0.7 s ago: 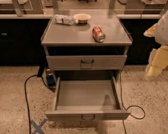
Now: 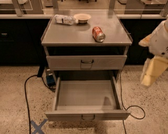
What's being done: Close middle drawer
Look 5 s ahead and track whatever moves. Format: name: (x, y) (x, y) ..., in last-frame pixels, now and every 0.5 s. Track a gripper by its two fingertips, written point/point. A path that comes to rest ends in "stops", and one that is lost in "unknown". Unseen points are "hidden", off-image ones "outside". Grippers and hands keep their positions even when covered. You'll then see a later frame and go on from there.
robot gripper with yellow fingers: (143, 86)/(139, 44) (134, 102)/(132, 61) (125, 119)/(124, 79) (117, 131)/(117, 93) (111, 133)/(111, 100) (104, 133)/(105, 111) (101, 133)/(102, 119) (98, 133)/(102, 120) (96, 133)/(101, 121) (94, 133)/(99, 119) (93, 133)/(98, 117)

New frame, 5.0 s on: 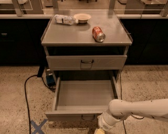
gray drawer with metal handle: (87, 96) (86, 91) (86, 90) (86, 87) (86, 81) (86, 78) (86, 74) (86, 73) (86, 72) (86, 71) (85, 68)
robot gripper with yellow fingers: (93, 133)/(98, 117) (92, 133)/(99, 111) (92, 131)/(100, 108) (92, 126)/(100, 105) (91, 116)/(99, 99) (90, 110)/(98, 92) (88, 103)/(97, 86) (89, 102)/(98, 86) (89, 101)/(98, 85) (90, 98)/(99, 83) (91, 93)/(100, 80)

